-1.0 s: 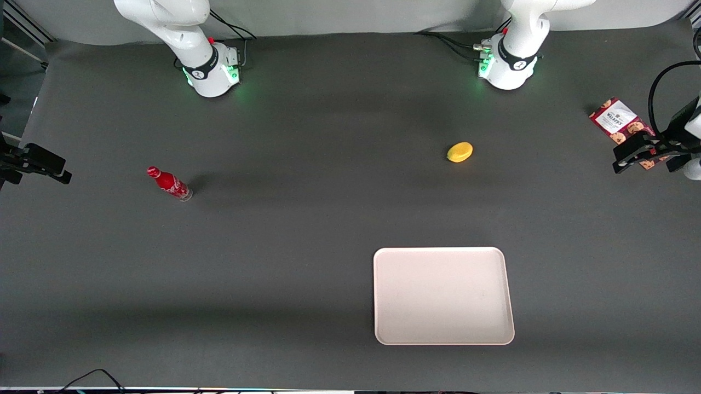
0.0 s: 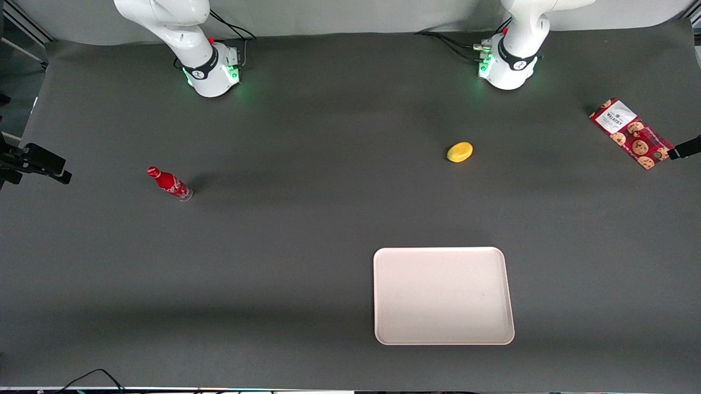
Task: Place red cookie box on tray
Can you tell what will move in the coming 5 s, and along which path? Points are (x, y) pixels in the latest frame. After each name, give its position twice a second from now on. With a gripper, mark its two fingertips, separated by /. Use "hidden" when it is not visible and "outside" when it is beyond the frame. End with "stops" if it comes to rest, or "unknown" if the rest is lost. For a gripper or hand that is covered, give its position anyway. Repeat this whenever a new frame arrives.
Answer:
red cookie box: (632, 134) (632, 134) (632, 134) (632, 134) (632, 134) (635, 148) (639, 170) (640, 193) (598, 217) (533, 258) (497, 284)
right gripper: (669, 153)/(671, 158) (660, 144)/(662, 148) (649, 137)/(651, 141) (638, 134)/(640, 140) (634, 134)/(637, 140) (635, 148)/(636, 155) (638, 172)/(638, 178) (637, 194)/(636, 201) (591, 216)/(592, 223) (520, 258)/(522, 264) (481, 281)/(485, 286)

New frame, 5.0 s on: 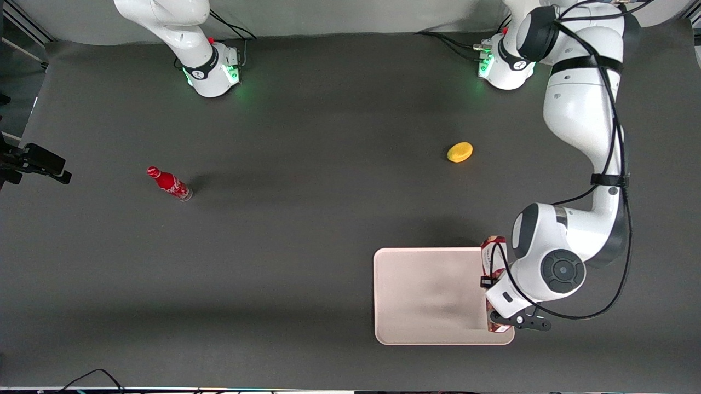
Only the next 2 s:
right gripper: (481, 281)/(485, 286) (484, 288)/(487, 291) (487, 292)/(491, 296) (515, 272)/(518, 280) (577, 218)/(579, 229)

